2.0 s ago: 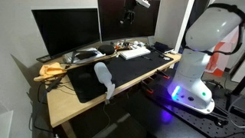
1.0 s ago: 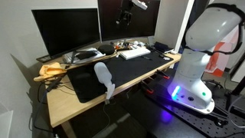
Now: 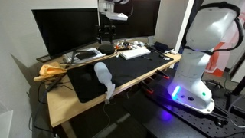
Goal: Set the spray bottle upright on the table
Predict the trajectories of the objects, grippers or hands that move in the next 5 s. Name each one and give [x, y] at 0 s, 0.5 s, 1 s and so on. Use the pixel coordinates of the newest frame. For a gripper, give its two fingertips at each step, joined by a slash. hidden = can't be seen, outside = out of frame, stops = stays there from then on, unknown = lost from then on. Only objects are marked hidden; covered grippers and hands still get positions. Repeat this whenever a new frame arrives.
gripper: [110, 42]/[100, 43] [109, 51]/[98, 53] [109, 54]/[98, 57] [109, 58]/[98, 62] [111, 68]/[98, 74] [113, 70]/[101, 77] [112, 72]/[99, 77] [114, 78]/[101, 83] [113, 84]/[100, 89] [111, 87]/[102, 91] [111, 92]/[110, 93]

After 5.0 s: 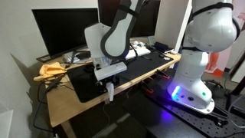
translucent white spray bottle: [105, 79] [105, 71] [107, 59] [112, 52] [115, 52] [115, 50] [114, 38] [113, 37] [114, 39] [115, 42] [115, 47]
gripper: [111, 92]/[110, 93] [114, 85]/[113, 85] [111, 67]/[110, 67] [119, 56]/[118, 56] [120, 57]/[119, 56] [121, 53]/[120, 52] [117, 37]/[116, 36] [114, 31]/[113, 30] [115, 31]/[114, 30] [114, 34]/[113, 33] [113, 40]/[113, 39]

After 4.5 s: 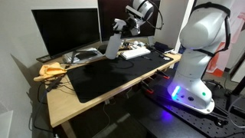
translucent white spray bottle: [114, 42] [115, 46] [116, 51] [117, 54] [116, 54] [114, 53] stops
gripper: [114, 34]/[113, 33] [113, 39]/[113, 39] [113, 42]/[112, 41] [113, 43]/[112, 42] [116, 44]/[110, 41] [118, 44]/[110, 39] [119, 45]/[110, 40] [118, 48]/[109, 43] [118, 46]/[109, 42] [118, 47]/[110, 43] [120, 46]/[112, 42]

